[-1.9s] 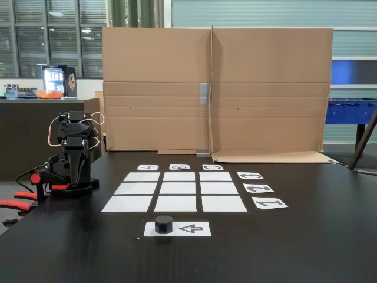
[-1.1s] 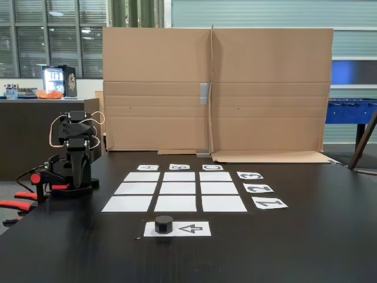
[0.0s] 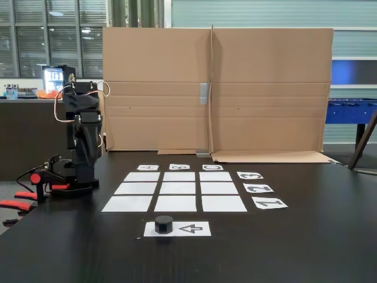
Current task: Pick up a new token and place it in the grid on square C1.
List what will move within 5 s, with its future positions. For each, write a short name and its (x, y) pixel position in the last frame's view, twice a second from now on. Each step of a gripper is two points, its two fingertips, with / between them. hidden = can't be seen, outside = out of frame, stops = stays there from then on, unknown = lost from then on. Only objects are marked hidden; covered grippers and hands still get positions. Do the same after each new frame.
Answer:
black hexagonal token: (164, 225) (164, 225) (164, 225) (164, 225) (164, 225) (164, 225) (164, 225) (164, 225) (164, 225) (162, 216) (159, 206)
black robot gripper: (91, 166)/(92, 167) (108, 177)/(117, 169) (125, 186)/(143, 173) (138, 195)/(162, 186) (143, 207)/(173, 202) (147, 214)/(182, 212) (151, 217)/(190, 218) (154, 218)/(180, 226) (152, 219)/(178, 228) (152, 212)/(173, 220) (152, 204)/(169, 211)

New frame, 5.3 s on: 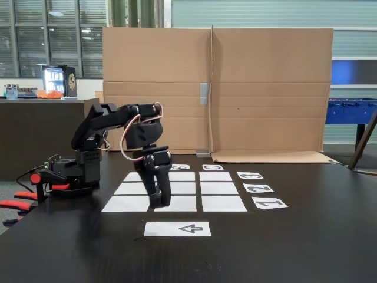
black hexagonal token: (158, 201) (178, 190) (196, 186) (205, 189) (212, 193) (217, 196) (221, 202) stops
black robot gripper: (153, 200)/(166, 206) (172, 192)/(187, 193) (189, 189)/(205, 188) (199, 194)/(215, 191) (206, 197)/(222, 194) (209, 199)/(226, 195) (209, 196)/(228, 190) (200, 174)/(221, 159) (191, 153)/(214, 129) (176, 133)/(199, 100) (120, 131)/(133, 95)

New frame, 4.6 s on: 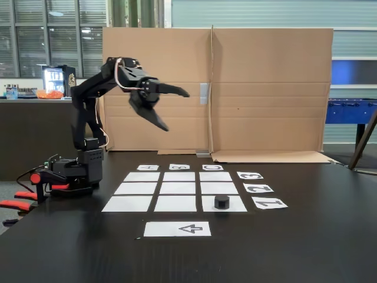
black robot gripper: (167, 130)/(189, 96) (108, 131)/(118, 94) (77, 149)/(78, 127) (74, 168)/(75, 160) (72, 184)/(72, 186) stops

